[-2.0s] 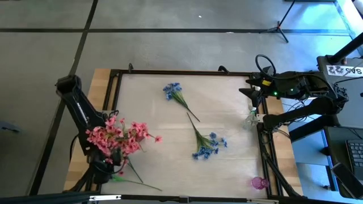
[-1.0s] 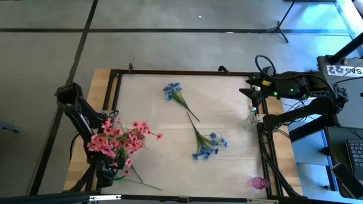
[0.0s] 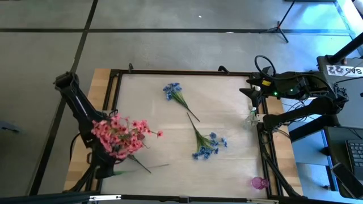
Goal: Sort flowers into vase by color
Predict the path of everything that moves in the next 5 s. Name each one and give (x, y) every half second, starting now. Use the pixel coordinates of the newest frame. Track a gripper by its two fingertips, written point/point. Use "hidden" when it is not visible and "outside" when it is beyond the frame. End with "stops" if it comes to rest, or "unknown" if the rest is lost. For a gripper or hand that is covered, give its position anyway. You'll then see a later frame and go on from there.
white tulip: (128, 171) (115, 192) (115, 195) (119, 189) (123, 184) (119, 172) (114, 159) (114, 150) (118, 149) (117, 151) (116, 154)
robot's left gripper: (112, 175)/(112, 175) (93, 192)/(93, 192) (90, 195)/(90, 195) (100, 193)/(100, 193) (100, 193)/(100, 193) (102, 181)/(102, 181) (91, 162)/(91, 162) (88, 156)/(88, 156) (94, 160)/(94, 160) (95, 156)/(95, 156) (89, 160)/(89, 160)
robot's right gripper: (240, 90)/(247, 82) (240, 89)/(247, 81) (240, 89)/(247, 81) (240, 90)/(247, 82) (239, 90)/(246, 82) (236, 91)/(243, 83) (234, 92)/(241, 84) (234, 93)/(241, 84) (235, 93)/(242, 84) (224, 95)/(230, 85) (220, 99)/(226, 87)

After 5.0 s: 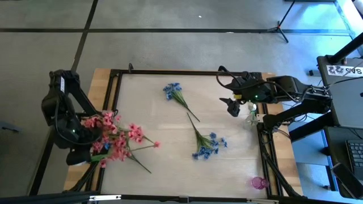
white tulip: (116, 154) (121, 149) (98, 122) (107, 67) (137, 77) (168, 86) (193, 94) (194, 94) (199, 80) (208, 56) (194, 63)
robot's left gripper: (89, 160)/(89, 160) (99, 164)/(99, 164) (97, 137)/(97, 137) (125, 97)/(125, 97) (170, 85)/(170, 85) (173, 78)/(173, 78) (175, 78)/(175, 78) (176, 81)/(176, 81) (170, 68)/(172, 72) (174, 63)/(177, 69) (199, 83)/(200, 88)
robot's right gripper: (220, 99)/(226, 87) (221, 100)/(226, 88) (221, 99)/(226, 88) (202, 93)/(206, 80) (191, 84)/(192, 81) (193, 74)/(194, 83) (180, 86)/(182, 93) (178, 89)/(179, 91) (179, 81)/(179, 81) (200, 55)/(200, 55) (184, 64)/(184, 64)

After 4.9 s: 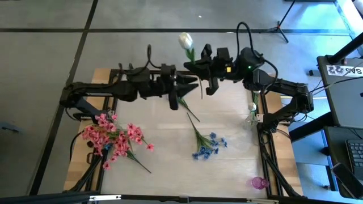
white tulip: (194, 63) (192, 63) (191, 69) (195, 79) (196, 81) (217, 84) (245, 86) (274, 94) (269, 96) (263, 101) (261, 104)
robot's left gripper: (197, 80)/(197, 85) (200, 79)/(201, 83) (200, 81)/(200, 81) (198, 92)/(198, 92) (196, 92)/(196, 92) (195, 97)/(195, 98) (179, 84)/(181, 91) (172, 65)/(175, 71) (176, 65)/(179, 71) (173, 60)/(177, 65) (174, 61)/(178, 66)
robot's right gripper: (185, 64)/(185, 64) (183, 66)/(183, 66) (182, 71)/(181, 70) (196, 81)/(195, 73) (195, 75)/(195, 69) (192, 76)/(192, 75) (236, 75)/(236, 75) (282, 88)/(282, 87) (267, 86)/(267, 86) (261, 91)/(261, 91) (261, 98)/(261, 96)

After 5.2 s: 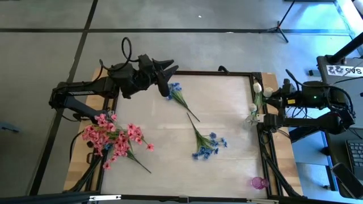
robot's left gripper: (174, 61)/(178, 66) (175, 64)/(178, 69) (178, 72)/(180, 77) (180, 81)/(181, 87) (179, 95)/(181, 101) (178, 95)/(180, 101) (175, 109)/(176, 116) (173, 109)/(174, 117) (172, 112)/(173, 119) (171, 116)/(172, 124) (170, 111)/(172, 118)
robot's right gripper: (261, 100)/(262, 97) (266, 102)/(268, 92) (272, 95)/(274, 84) (250, 92)/(250, 80) (222, 107)/(218, 95) (203, 131)/(201, 117) (205, 137)/(203, 125) (214, 137)/(211, 126) (217, 139)/(217, 128) (203, 157)/(202, 146) (204, 137)/(204, 126)

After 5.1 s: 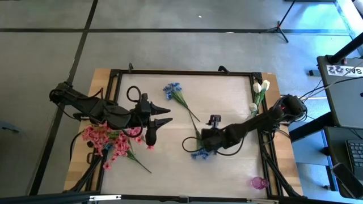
blue flower bunch: (203, 142) (201, 151) (201, 156) (201, 156) (201, 156) (201, 156) (201, 157) (202, 163) (202, 167) (200, 169) (198, 170)
robot's right gripper: (205, 135)/(206, 125) (208, 158)/(207, 147) (207, 158)/(201, 149) (209, 153)/(201, 146) (209, 160)/(201, 154) (208, 145)/(199, 141) (203, 147)/(199, 145) (205, 150)/(204, 149) (213, 158)/(209, 155) (207, 164)/(202, 159) (205, 164)/(200, 159)

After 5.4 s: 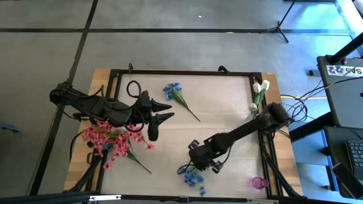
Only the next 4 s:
blue flower bunch: (197, 171) (217, 164) (264, 173) (292, 183) (283, 186) (276, 186) (271, 186) (274, 184) (276, 180)
purple glass vase: (260, 183) (260, 183) (260, 183) (260, 183) (260, 183) (258, 182) (255, 181) stops
robot's left gripper: (172, 107)/(174, 113) (172, 113)/(172, 116) (174, 116)/(174, 119) (182, 119)/(182, 122) (182, 113)/(182, 116) (182, 113)/(182, 116) (181, 117)/(181, 119) stops
robot's right gripper: (200, 162)/(200, 162) (216, 153)/(216, 153) (258, 169)/(258, 169) (277, 183)/(276, 183) (275, 188)/(275, 188) (269, 192)/(269, 192) (263, 190)/(263, 190) (266, 188)/(266, 187) (263, 180)/(262, 180)

